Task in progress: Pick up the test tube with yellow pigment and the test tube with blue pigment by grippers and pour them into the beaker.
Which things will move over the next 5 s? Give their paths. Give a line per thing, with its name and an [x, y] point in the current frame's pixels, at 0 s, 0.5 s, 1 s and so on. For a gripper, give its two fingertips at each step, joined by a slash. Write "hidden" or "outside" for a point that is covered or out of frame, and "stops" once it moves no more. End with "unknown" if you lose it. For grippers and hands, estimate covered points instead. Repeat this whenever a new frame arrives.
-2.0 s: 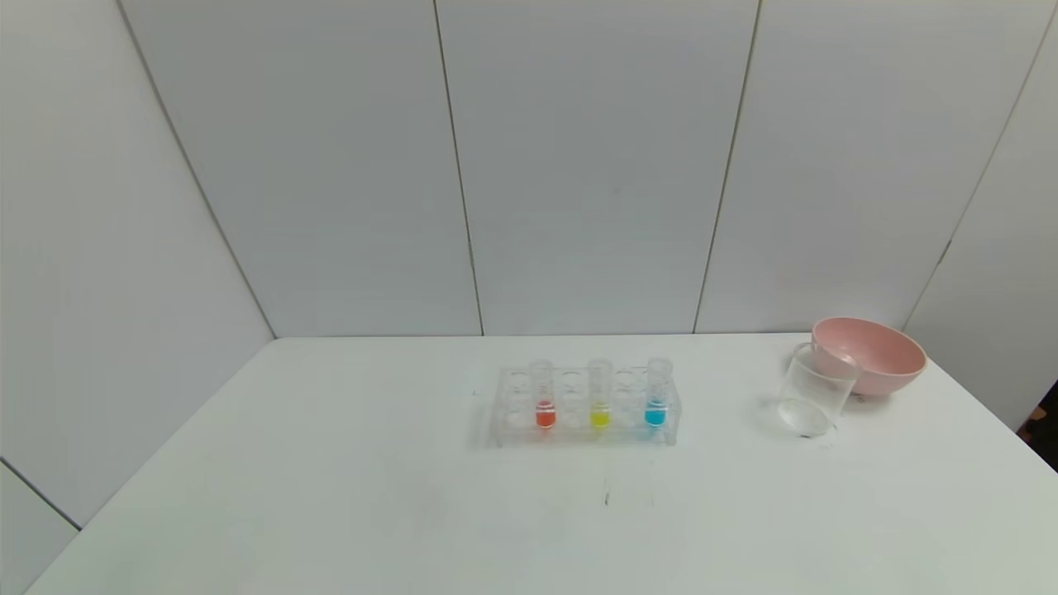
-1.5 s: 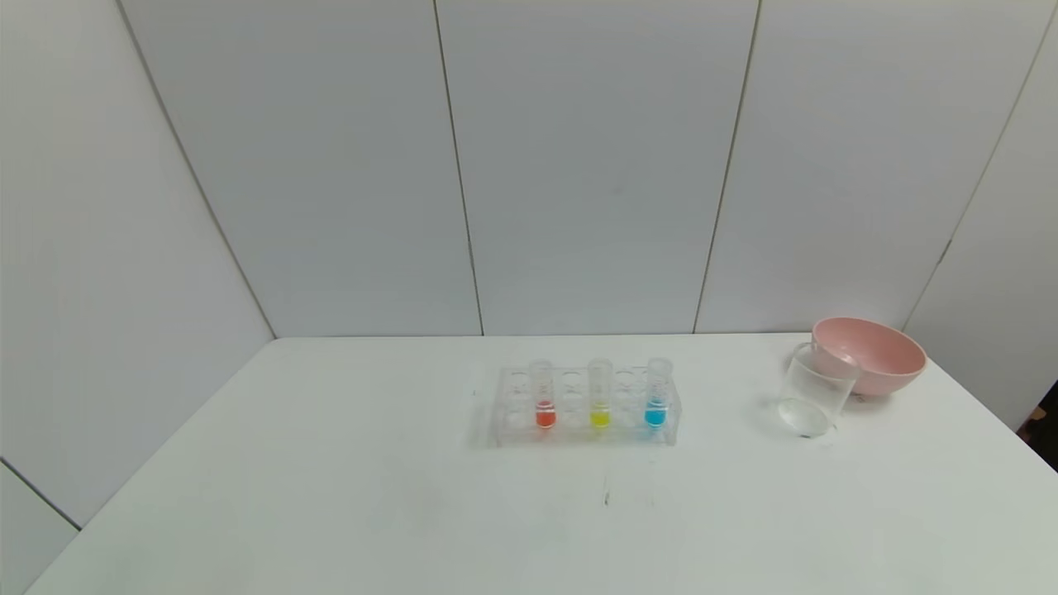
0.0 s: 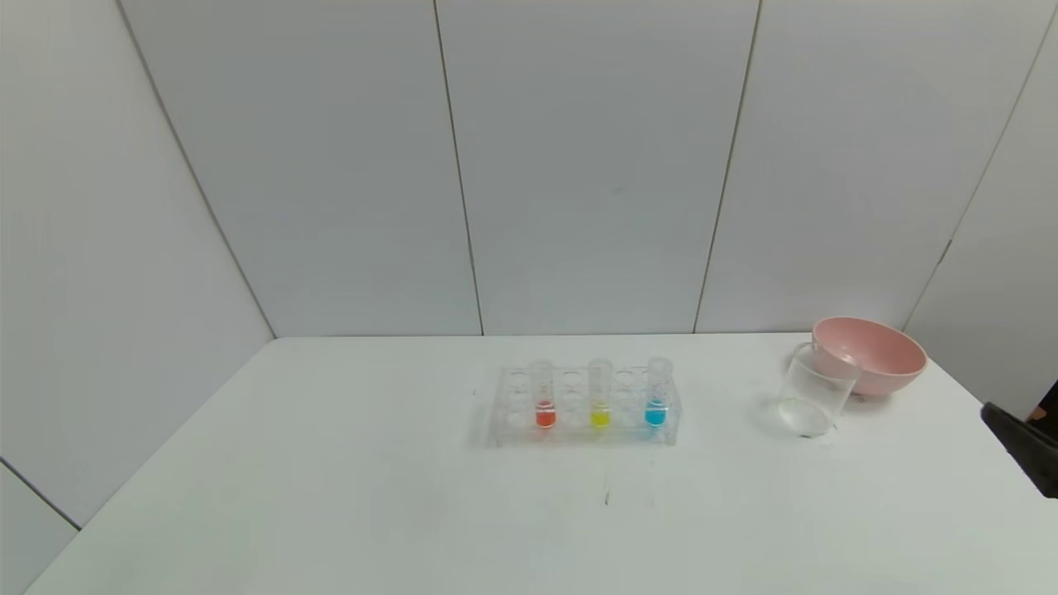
robot's right gripper: [997, 408]/outside [865, 404]/[962, 406] [713, 403]/[807, 400] [607, 412]/[697, 405] [575, 423]/[662, 414] [572, 397]/[652, 394] [568, 384]/[643, 382] [571, 372]/[644, 370] [580, 373]/[632, 372] [595, 374]/[615, 373] [596, 360]/[617, 359]

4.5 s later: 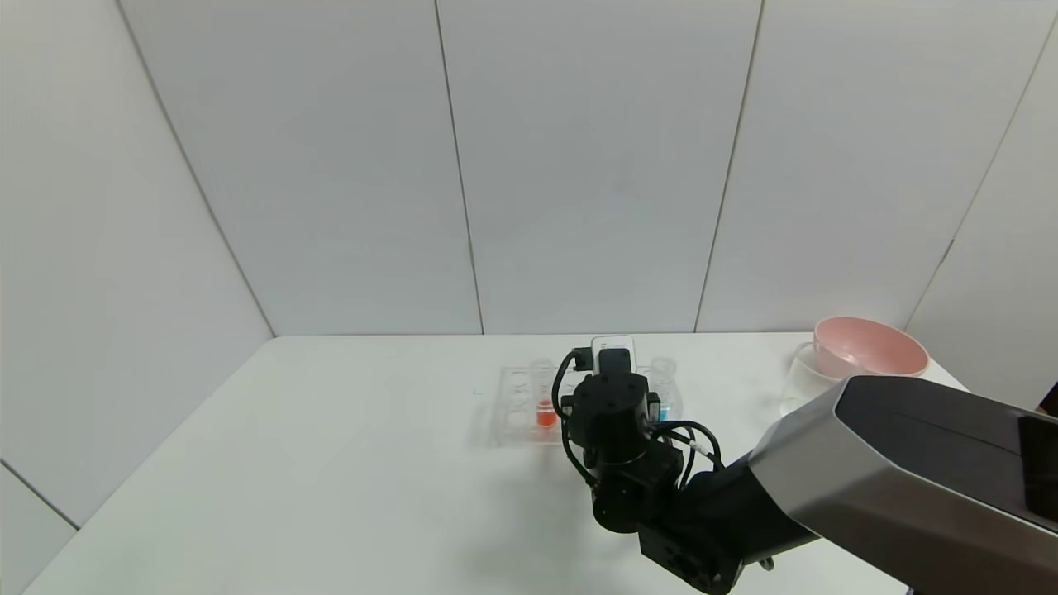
test tube with yellow pigment: hidden hidden hidden hidden [645, 354] [751, 386] [849, 388] [898, 353] [913, 336] stops
robot's right gripper: [595, 374]/[615, 373] [596, 362]/[616, 361] [595, 327]/[617, 326] [597, 327]/[620, 325] [628, 334]/[651, 328] [727, 372]/[745, 361] [840, 369]/[851, 357] [881, 334]/[891, 321] [895, 319]/[902, 306] [905, 315]/[910, 301] [896, 321]/[900, 306]

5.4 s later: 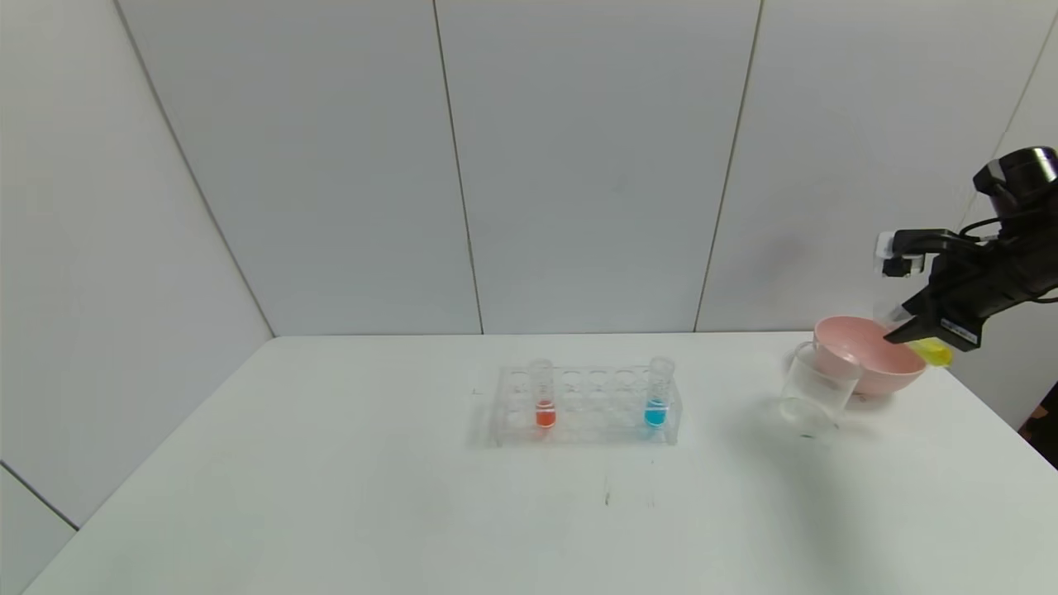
test tube with yellow pigment: [914, 336] [910, 342] [906, 345] [909, 347] [914, 343] [916, 338] [916, 332] [916, 327] [912, 318] [866, 282] [826, 244]
robot's right gripper: [889, 334]/[892, 318] [883, 343]/[886, 326] [879, 347]/[880, 330] [881, 353]/[882, 335] [888, 350]/[888, 331] [890, 346]/[889, 327] [893, 343]/[890, 323] [895, 336]/[890, 316] [886, 332]/[883, 312] [830, 283]/[841, 269] [811, 224]/[827, 219]

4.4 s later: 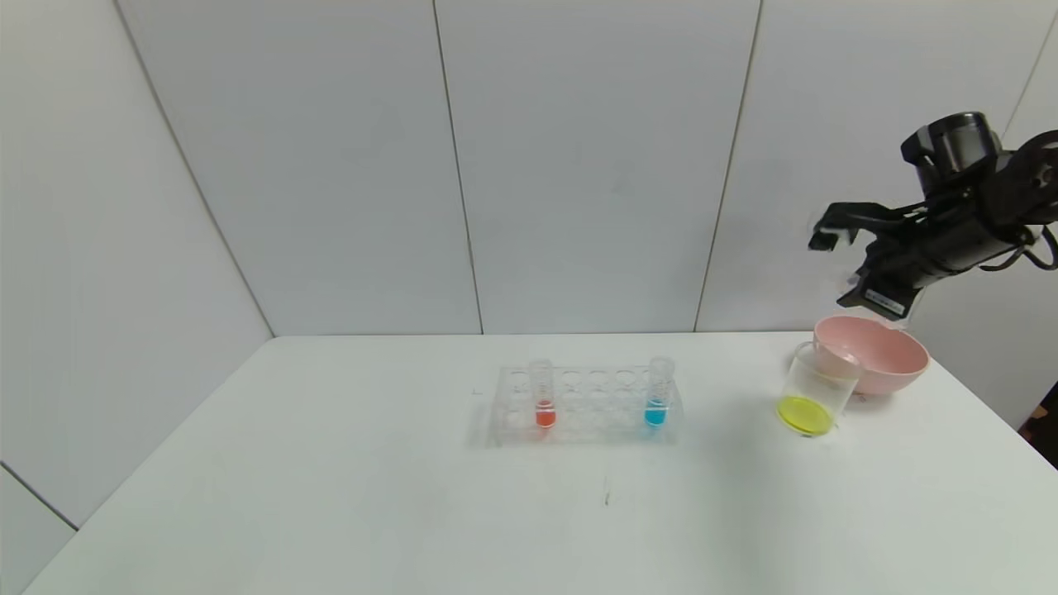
test tube with yellow pigment: [876, 291] [825, 244] [851, 263] [882, 286] [889, 301] [864, 317] [855, 333] [851, 349] stops
robot's right gripper: [840, 296]/[848, 280] [810, 221]/[826, 216] [835, 252]/[852, 250] [881, 267]/[899, 266] [891, 279]/[909, 279] [866, 285]/[882, 285] [842, 295]/[878, 295] [838, 275]/[890, 274] [803, 288]/[866, 284] [790, 349]/[868, 347] [753, 408]/[842, 409]

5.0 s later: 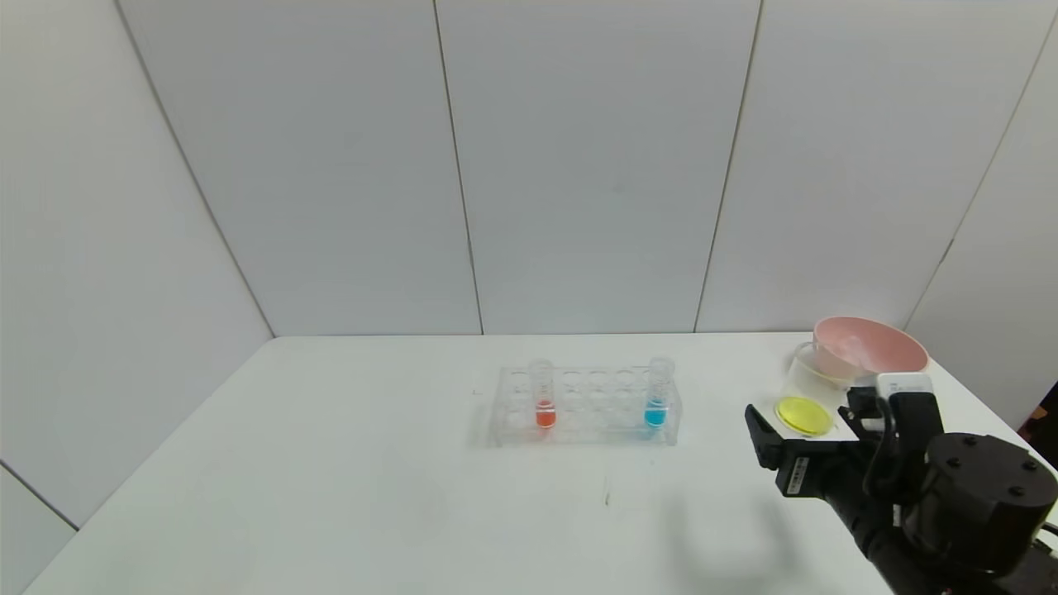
test tube with blue pigment: [658, 395] [658, 395] [658, 395] [658, 395] [658, 395] [658, 395] [661, 389] [671, 369] [679, 350] [696, 352] [737, 359]
robot's right gripper: [753, 408]/[842, 409] [671, 436]/[759, 430] [640, 426]/[724, 421] [634, 390]/[713, 384] [626, 373]/[700, 370] [649, 370]/[680, 368] [658, 368]/[677, 367] [665, 342]/[686, 341] [668, 323]/[690, 323] [673, 327]/[695, 325] [729, 334]/[749, 330]

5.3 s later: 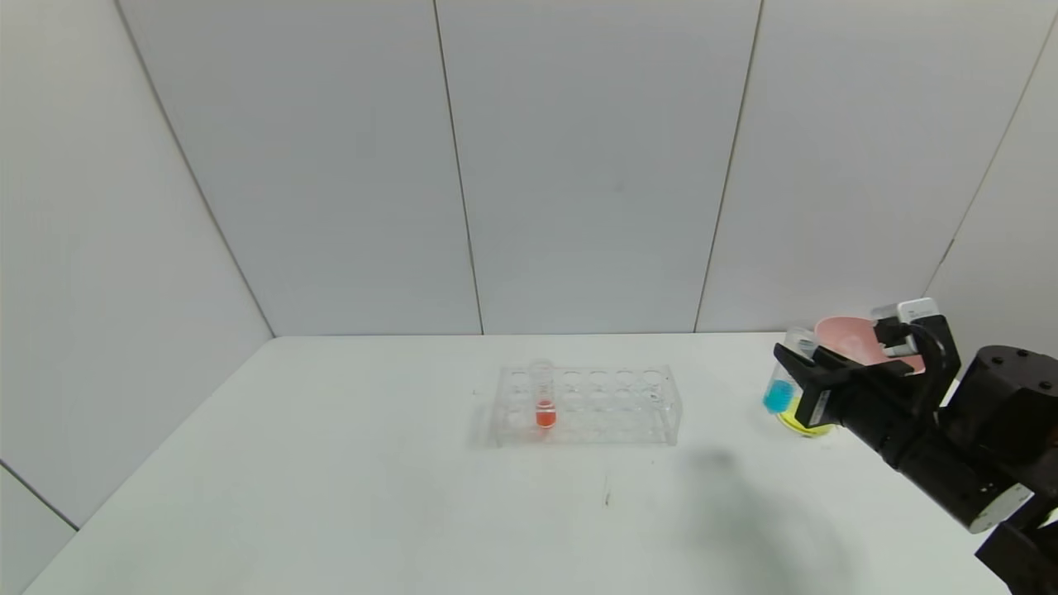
test tube with blue pigment: [789, 370] [860, 384] [889, 395] [901, 384] [920, 353] [911, 340] [915, 337] [920, 333] [921, 334] [919, 343] [917, 349]
robot's right gripper: [785, 346]/[803, 343] [857, 361]/[873, 357] [888, 371]/[902, 366] [893, 361]/[905, 355] [903, 327]/[912, 318] [889, 317]/[896, 308] [886, 311]/[892, 300] [875, 318]/[881, 305] [885, 320]/[890, 306] [882, 336]/[885, 321] [884, 347]/[886, 331]

